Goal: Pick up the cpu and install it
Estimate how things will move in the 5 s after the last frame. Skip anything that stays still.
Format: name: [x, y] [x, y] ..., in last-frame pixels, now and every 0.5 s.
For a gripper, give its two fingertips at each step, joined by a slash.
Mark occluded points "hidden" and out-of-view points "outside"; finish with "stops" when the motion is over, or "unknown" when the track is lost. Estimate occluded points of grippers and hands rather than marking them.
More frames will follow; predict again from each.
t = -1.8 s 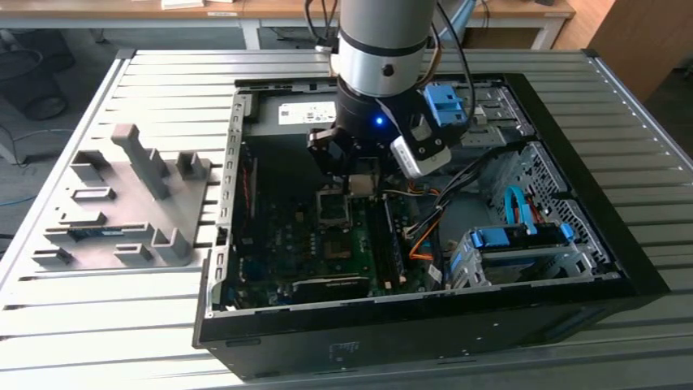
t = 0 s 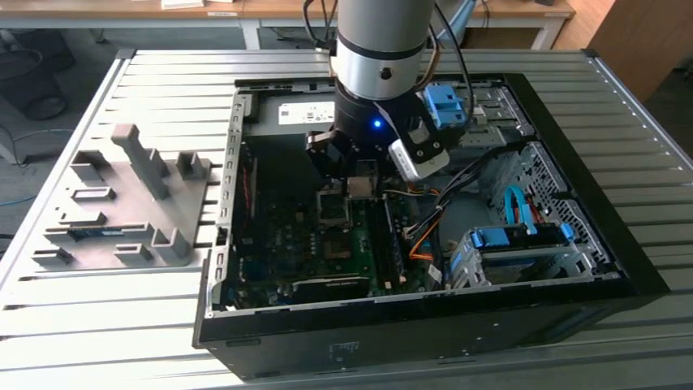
square silver CPU: [360, 186] [360, 189] [360, 192] [360, 194] [360, 197] stops
gripper: [376, 192]/[349, 193] [376, 197]/[349, 198] [376, 201]/[349, 202] [376, 202]/[349, 203] stops

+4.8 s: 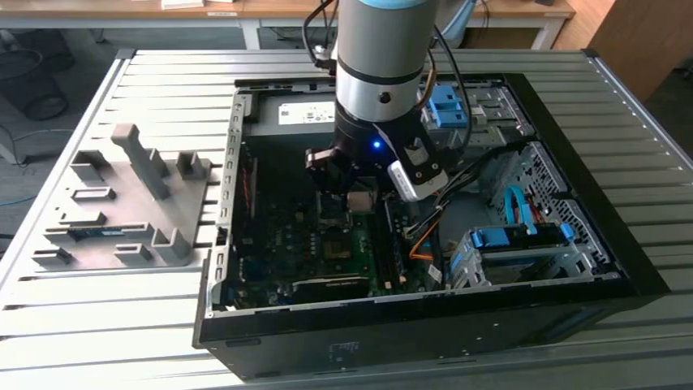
square silver CPU: [360, 202] [359, 202] [359, 203] [359, 204] [358, 205] [356, 209] [353, 212] [349, 216] [347, 223] [346, 232] [343, 236]
gripper: [376, 207]/[349, 208] [376, 207]/[349, 209] [376, 208]/[349, 209] [376, 209]/[349, 210] [376, 210]/[349, 211] [375, 213]/[348, 215] [371, 217]/[344, 218] [367, 220]/[340, 222] [365, 226]/[339, 228] [364, 237]/[338, 239] [361, 242]/[335, 244]

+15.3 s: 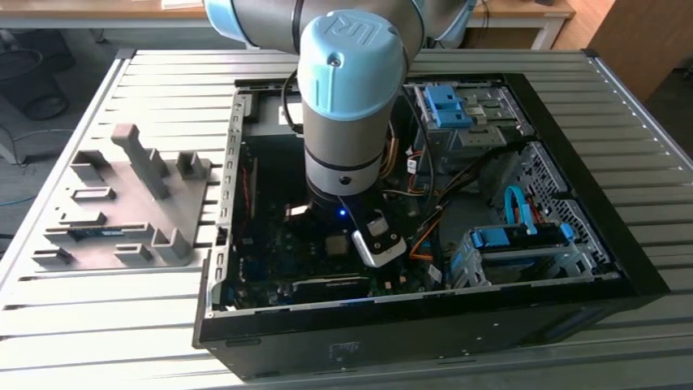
gripper: [353, 250]/[330, 251] [353, 250]/[330, 251] [355, 250]/[327, 251] [356, 247]/[327, 248] [356, 243]/[327, 244] [354, 243]/[330, 244] [351, 244]/[342, 244] [351, 242]/[350, 242] [351, 234]/[351, 234] [352, 226]/[352, 226] [351, 220]/[351, 220]

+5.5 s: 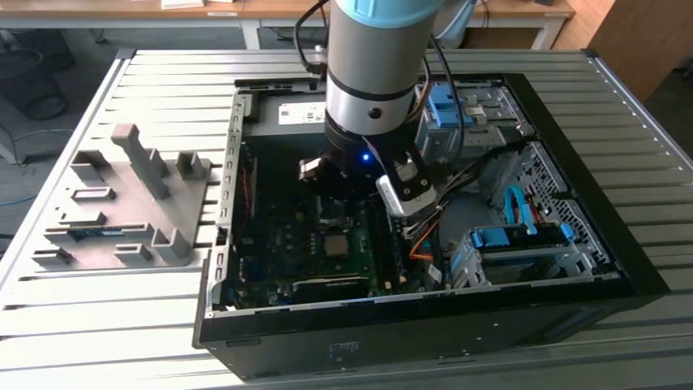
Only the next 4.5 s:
gripper: [351, 212]/[351, 212] [354, 208]/[354, 208] [357, 207]/[357, 207] [357, 207]/[357, 207] [357, 207]/[357, 207] [357, 206]/[357, 206] [356, 198]/[356, 198] [355, 188]/[355, 188] stops

